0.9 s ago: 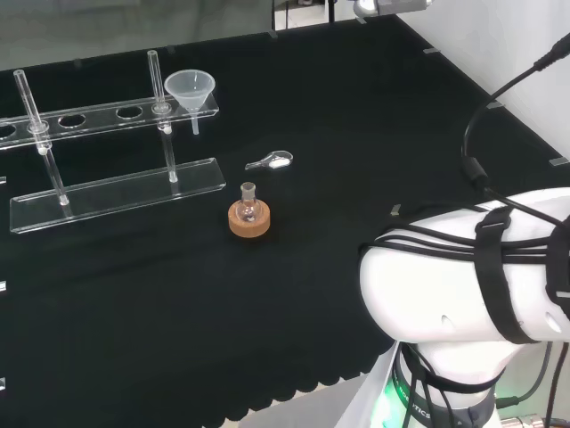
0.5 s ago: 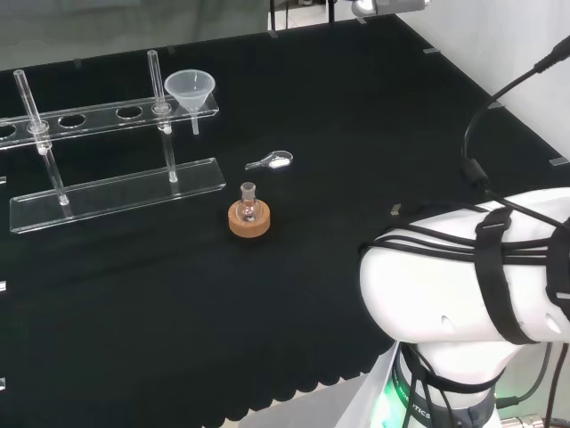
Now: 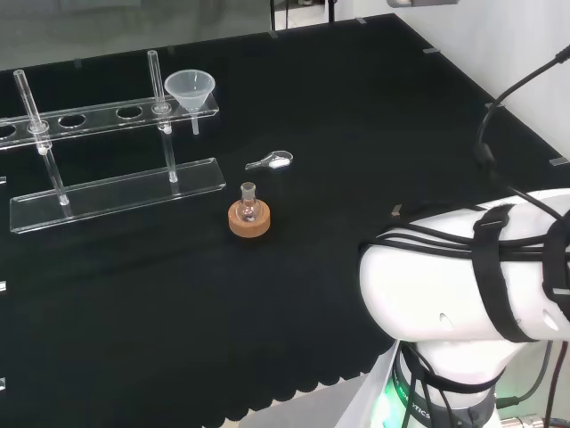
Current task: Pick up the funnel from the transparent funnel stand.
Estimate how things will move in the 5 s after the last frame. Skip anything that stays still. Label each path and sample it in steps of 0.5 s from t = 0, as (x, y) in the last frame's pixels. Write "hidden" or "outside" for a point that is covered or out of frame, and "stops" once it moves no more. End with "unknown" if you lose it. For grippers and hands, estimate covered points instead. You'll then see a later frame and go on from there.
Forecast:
robot's hand: outside outside outside outside outside (220, 17) (203, 34) (190, 55) (183, 69) (183, 76) (179, 83)

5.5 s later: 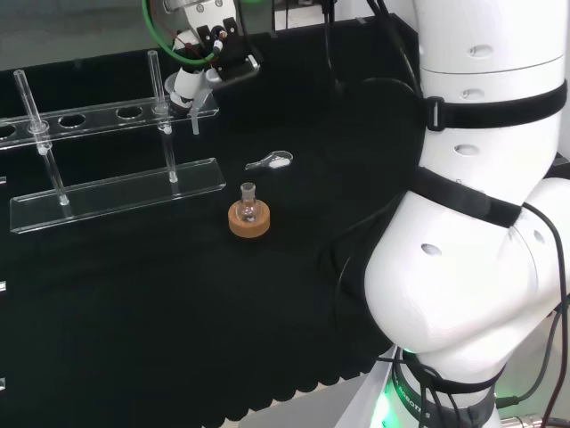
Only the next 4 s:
translucent plastic funnel: (191, 93) (191, 93) (191, 93) (191, 93) (190, 94) (191, 94) (194, 89) (201, 69) (204, 50)
robot's hand: (179, 86) (181, 88) (180, 90) (187, 91) (184, 91) (185, 92) (195, 98) (200, 80) (208, 46)

